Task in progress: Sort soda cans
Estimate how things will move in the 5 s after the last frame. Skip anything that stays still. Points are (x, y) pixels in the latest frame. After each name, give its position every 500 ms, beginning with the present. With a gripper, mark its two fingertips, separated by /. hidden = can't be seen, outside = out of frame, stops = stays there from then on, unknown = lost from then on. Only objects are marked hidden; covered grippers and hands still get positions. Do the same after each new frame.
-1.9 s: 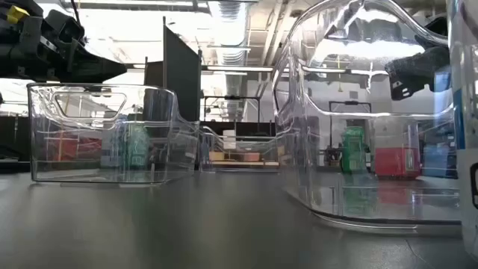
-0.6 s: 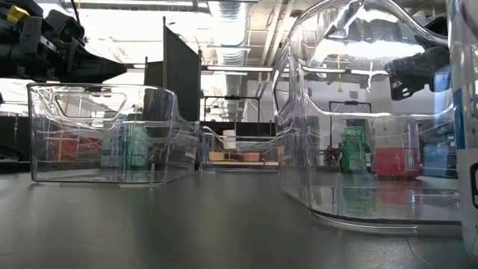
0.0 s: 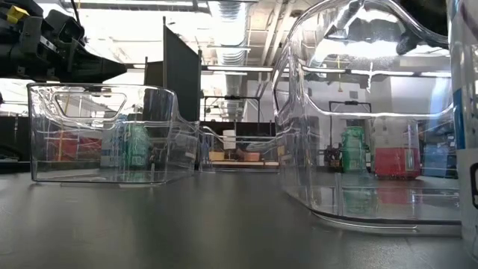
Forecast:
left gripper: (126, 69)/(126, 67) (126, 69)/(126, 67) (126, 69)/(126, 67) (126, 55)/(126, 53) (126, 41)/(126, 40) (125, 36)/(125, 35) (124, 33)/(124, 31) (124, 36)/(124, 35) stops
right gripper: (397, 51)/(398, 48) (402, 48)/(405, 45) (408, 45)/(411, 42) (404, 36)/(411, 38) (387, 38)/(401, 39) (373, 63)/(385, 50) (386, 93)/(379, 64) (395, 108)/(389, 92) (400, 127)/(396, 119) (400, 142)/(398, 136) (398, 142)/(397, 137)

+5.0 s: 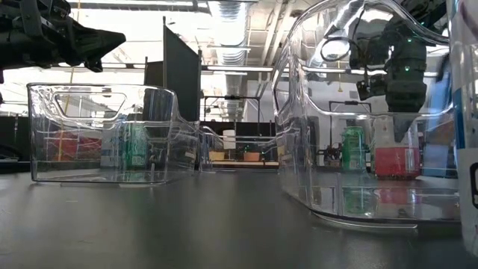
red and white soda can: (397, 148) (379, 129) (343, 83) (275, 55) (225, 47) (196, 47) (193, 49) (193, 50) (190, 48) stops
left gripper: (125, 38)/(125, 37) (125, 38)/(125, 37) (127, 40)/(127, 39) (127, 40)/(127, 38) (138, 45)/(137, 41) (162, 47)/(159, 36) (172, 48)/(172, 34) (187, 58)/(182, 41) (203, 69)/(190, 52) (210, 62)/(195, 51) (210, 62)/(194, 54)
right gripper: (398, 142)/(397, 137) (377, 125)/(382, 123) (341, 78)/(348, 75) (276, 50)/(284, 50) (227, 41)/(237, 42) (198, 42)/(208, 43) (195, 44)/(205, 45) (196, 46)/(205, 46) (193, 43)/(203, 44) (194, 40)/(203, 42) (192, 39)/(207, 42)

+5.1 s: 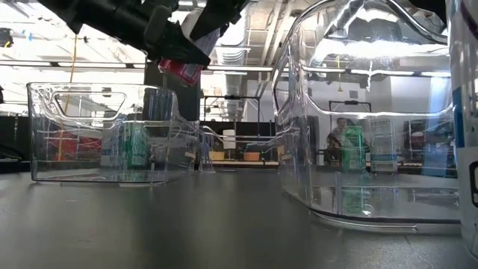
red and white soda can: (190, 48) (163, 64) (151, 72) (158, 90) (168, 98) (179, 105) (179, 111) (178, 140) stops
left gripper: (210, 62)/(194, 55) (182, 75)/(169, 68) (169, 81)/(158, 77) (171, 99)/(160, 93) (183, 111)/(170, 104) (199, 119)/(182, 112) (200, 118)/(182, 111) (200, 115)/(180, 109) (199, 106)/(183, 99) (198, 96)/(186, 90) (187, 72)/(188, 67)
right gripper: (191, 39)/(208, 42) (192, 40)/(209, 34) (174, 31)/(172, 21) (160, 52)/(169, 49) (169, 62)/(176, 59) (181, 71)/(188, 67) (178, 76)/(185, 73) (169, 103)/(180, 100) (171, 98)/(181, 98) (172, 94)/(182, 96) (187, 52)/(194, 49)

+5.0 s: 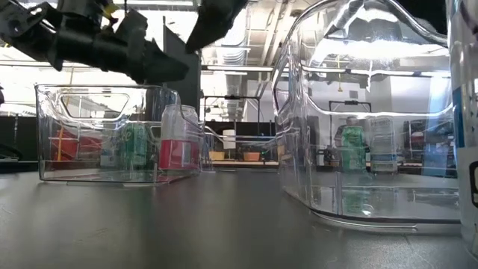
left gripper: (187, 72)/(188, 67) (175, 61)/(175, 49) (176, 61)/(176, 49) (175, 60)/(176, 45) (175, 58)/(177, 40) (176, 52)/(178, 34) stops
right gripper: (187, 52)/(194, 49) (247, 31)/(246, 25) (320, 46)/(329, 41) (385, 66)/(392, 62) (440, 61)/(446, 58) (457, 66)/(465, 63) (461, 79)/(470, 74) (464, 97)/(473, 92) (466, 115)/(475, 109) (467, 123)/(475, 117) (466, 125)/(474, 119)

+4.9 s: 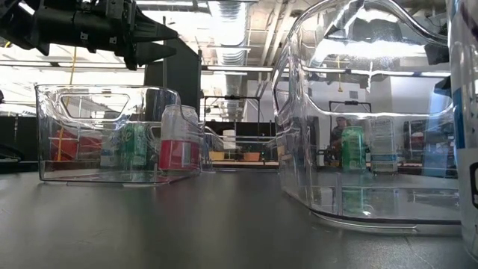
green Sprite can: hidden (465, 136) (452, 131) (435, 128) (390, 107) (328, 87) (282, 86) (273, 96) (270, 118) (274, 130) (273, 140)
right gripper: (467, 126)/(475, 120) (463, 124)/(471, 118) (452, 118)/(460, 114) (436, 115)/(443, 111) (390, 97)/(397, 94) (324, 81)/(331, 78) (278, 80)/(285, 79) (271, 90)/(276, 88) (268, 117)/(273, 114) (272, 127)/(276, 125) (270, 137)/(275, 134)

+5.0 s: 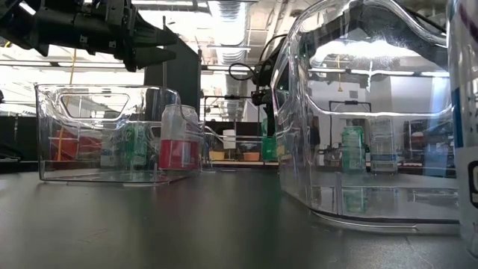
right gripper: (270, 137)/(275, 134) (270, 137)/(275, 134) (270, 137)/(275, 134) (270, 131)/(276, 128) (270, 126)/(276, 124) (269, 125)/(276, 123) (267, 110)/(273, 108) (254, 83)/(253, 75) (244, 73)/(243, 64) (298, 62)/(301, 55) (338, 54)/(343, 47)

